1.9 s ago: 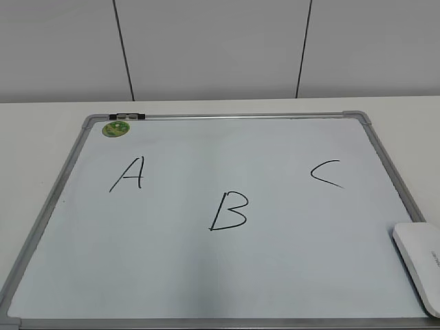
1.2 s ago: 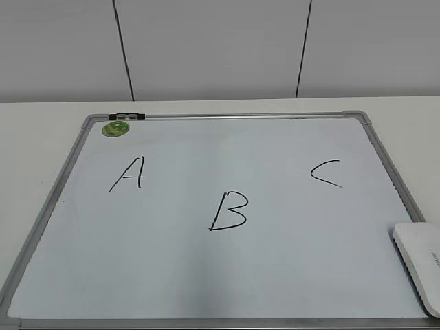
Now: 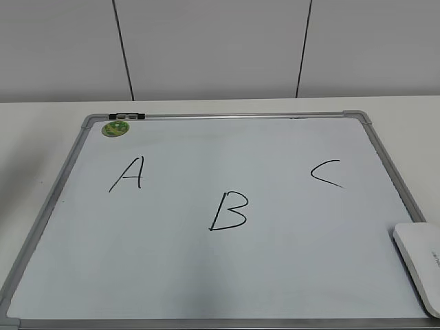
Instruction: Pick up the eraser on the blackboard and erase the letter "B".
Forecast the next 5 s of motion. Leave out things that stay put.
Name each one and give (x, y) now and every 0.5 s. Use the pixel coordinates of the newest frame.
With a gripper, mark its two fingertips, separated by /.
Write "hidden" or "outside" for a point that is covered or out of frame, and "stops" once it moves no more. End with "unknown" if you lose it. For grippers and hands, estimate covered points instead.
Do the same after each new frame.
robot's left gripper: outside/(15, 126) (36, 148)/(52, 148) (54, 162)/(68, 162) (64, 180)/(78, 179) (66, 182)/(80, 182) (74, 182)/(75, 182) stops
robot's right gripper: outside outside outside outside outside outside outside outside outside (436, 270)/outside (418, 258)/outside

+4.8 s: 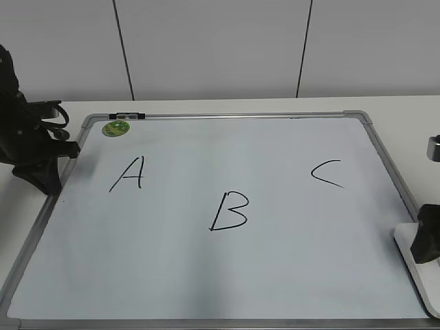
white eraser: (431, 268) (431, 268) (429, 259) (427, 250) (377, 207) (309, 180) (276, 187) (253, 197) (246, 197) (250, 193) (266, 186)
robot's right gripper: (420, 260)/outside (412, 270)/outside (410, 277)/outside (410, 273)/outside (362, 200)/(393, 197) (289, 181)/(317, 173) (251, 198)/(276, 187) (240, 201)/(264, 187) (187, 230)/(212, 211) (202, 218)/(230, 204) (251, 191)/(278, 180)

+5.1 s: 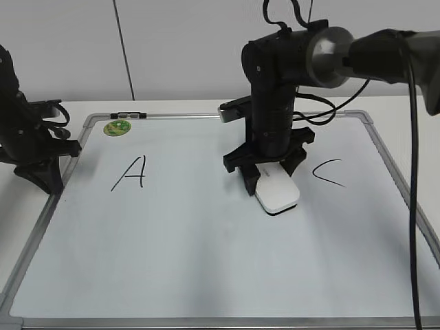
white eraser: (272, 184) (340, 149) (383, 180) (405, 200) (402, 203) (400, 207) (397, 204) stops
robot's left gripper: (77, 182)/(78, 181) (76, 182)/(77, 181) (76, 182)/(77, 182) (76, 182)/(77, 182) (76, 182)/(77, 182) (76, 182)/(77, 182) (76, 182)/(77, 182) (76, 182)/(77, 182) (56, 173)/(82, 172) (44, 154)/(74, 153) (14, 118)/(49, 116)
robot's right gripper: (254, 189)/(281, 178) (318, 151)/(348, 142) (375, 198)/(408, 196) (383, 206)/(416, 205) (380, 203)/(413, 203) (378, 208)/(409, 206) (375, 205)/(408, 203) (372, 197)/(411, 196) (376, 175)/(416, 172) (386, 175)/(421, 173) (396, 169)/(435, 167)

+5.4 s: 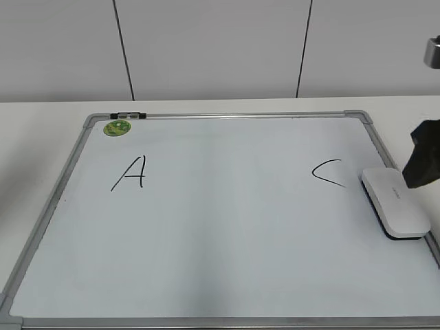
robot's left gripper: outside/(8, 131) outside outside outside stops
robot's right gripper: (411, 181)/outside outside outside outside outside outside outside outside outside outside outside

